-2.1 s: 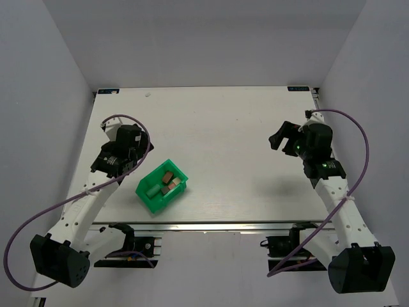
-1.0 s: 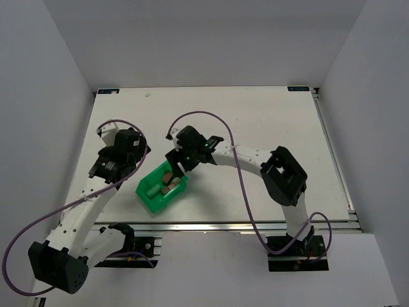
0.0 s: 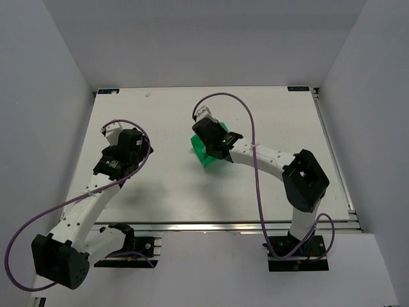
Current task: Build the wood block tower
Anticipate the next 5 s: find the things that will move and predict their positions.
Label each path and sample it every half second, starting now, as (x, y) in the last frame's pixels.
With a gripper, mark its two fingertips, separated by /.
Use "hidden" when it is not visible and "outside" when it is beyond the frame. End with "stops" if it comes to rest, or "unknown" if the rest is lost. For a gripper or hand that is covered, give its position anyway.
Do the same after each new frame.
green plastic bin: (210, 145) (236, 130) (245, 130) (246, 129) (242, 122) (230, 104) (240, 96) (290, 111) (292, 121) stops
red cube: hidden hidden hidden (244, 159) (239, 176) stops
natural wood cylinder: hidden hidden hidden (227, 152) (194, 160) stops
left gripper: (153, 151)/(145, 136) (158, 152)/(150, 136) (161, 153)/(153, 138) (164, 154)/(156, 141) (166, 155)/(158, 143) (170, 155)/(159, 147) (171, 157)/(160, 151) (172, 157)/(161, 152) stops
right gripper: (212, 136)/(216, 139) (239, 126)/(241, 130) (246, 124)/(247, 129) (246, 122)/(245, 125) (243, 112)/(243, 116) (238, 98)/(239, 103) (261, 97)/(261, 101) (306, 116)/(308, 121) (305, 122)/(313, 130) (277, 119)/(288, 123) (230, 140)/(243, 141)

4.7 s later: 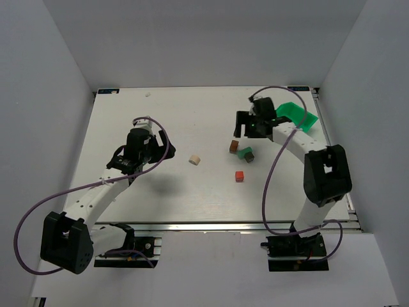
brown triangular block: (234, 146) (234, 146) (232, 146) (227, 147) (207, 152) (201, 156) (198, 158) (190, 154) (173, 158) (156, 170) (154, 172)
left gripper: (174, 155)/(162, 152) (174, 158)/(162, 153) (174, 159)/(162, 155) (177, 160)/(165, 158) (193, 166)/(182, 156) (198, 165)/(191, 155) (196, 162)/(194, 156) (189, 157)/(187, 152) (174, 158)/(169, 159) (160, 166)/(152, 172) (159, 168)/(150, 174)
right gripper: (236, 136)/(247, 137) (225, 144)/(238, 145) (226, 145)/(237, 146) (224, 145)/(232, 146) (207, 149)/(211, 153) (201, 152)/(204, 157) (198, 153)/(202, 158) (203, 147)/(213, 153) (221, 142)/(235, 148) (240, 160)/(253, 161) (241, 172)/(253, 171)

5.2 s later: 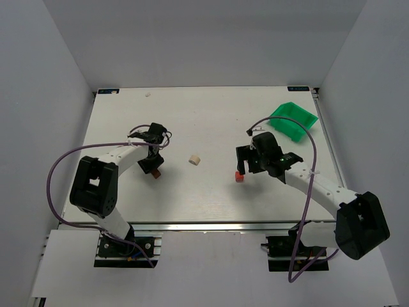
red cube: (239, 176) (239, 176) hidden (230, 173) (215, 171) stops
dark olive cube: hidden hidden hidden hidden hidden hidden (249, 157) (249, 157) (239, 166) (225, 168) (224, 170)
left gripper: (159, 168)/(150, 174) (156, 165)/(146, 173) (153, 165)/(142, 175) (155, 164)/(143, 174) (155, 164)/(144, 174) (158, 163)/(146, 170) (165, 162)/(152, 165) stops
right gripper: (240, 174)/(252, 173) (235, 180)/(247, 178) (234, 182)/(243, 179) (227, 177)/(235, 175) (210, 173)/(220, 173) (222, 164)/(234, 162) (242, 161)/(252, 158) (245, 162)/(253, 159) (236, 168)/(243, 166) (223, 170)/(230, 170) (221, 172)/(228, 170)

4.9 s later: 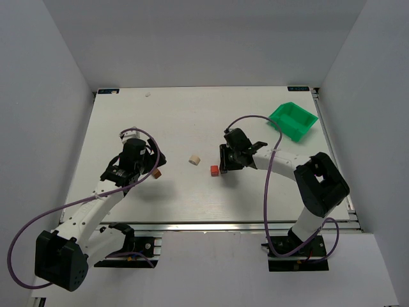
left gripper: (166, 162)/(153, 166) (168, 162)/(155, 165) (171, 163)/(157, 164) (172, 164)/(158, 165) (172, 164)/(158, 165) (173, 164)/(160, 165) (185, 164)/(174, 166) (200, 172)/(195, 173) (207, 172)/(205, 173) (204, 168)/(199, 170) (187, 160)/(173, 167)
right gripper: (221, 171)/(228, 170) (220, 172)/(228, 170) (229, 176)/(233, 176) (227, 180)/(230, 180) (224, 180)/(227, 181) (223, 179)/(226, 179) (232, 174)/(235, 174) (230, 174)/(233, 175) (226, 173)/(229, 174) (227, 171)/(232, 173) (233, 168)/(245, 169)

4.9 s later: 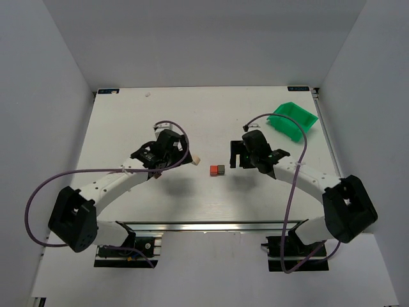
brown triangular block: (155, 172) (155, 172) (155, 172) (156, 172) (160, 170) (183, 165) (207, 156) (216, 167) stops
left gripper: (192, 161)/(179, 164) (174, 160)/(153, 174) (164, 163)/(143, 179) (162, 168)/(150, 177) (164, 167)/(155, 173) (185, 161)/(178, 168) (207, 152)/(203, 161) (219, 162)/(211, 168) (222, 163)/(214, 169) stops
right gripper: (232, 168)/(244, 168) (235, 171)/(247, 171) (237, 173)/(249, 173) (239, 173)/(250, 173) (239, 174)/(251, 174) (241, 174)/(253, 173) (246, 173)/(257, 172) (250, 172)/(261, 172) stops

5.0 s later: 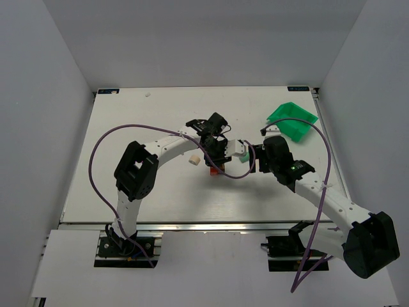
left gripper: (222, 162)/(214, 168) (223, 162)/(215, 168) (223, 162)/(214, 168) (222, 162)/(214, 168) (222, 162)/(214, 168) (222, 162)/(214, 168) (229, 164)/(210, 170) (230, 159)/(208, 168) (209, 164)/(192, 168) (186, 172)/(172, 174) (179, 174)/(165, 177)
right gripper: (252, 172)/(263, 172) (252, 173)/(263, 173) (252, 173)/(263, 173) (252, 173)/(263, 173) (252, 173)/(263, 173) (252, 173)/(263, 173) (252, 173)/(263, 173) (252, 173)/(263, 172) (253, 163)/(252, 138) (247, 163)/(240, 130) (240, 166)/(235, 139)

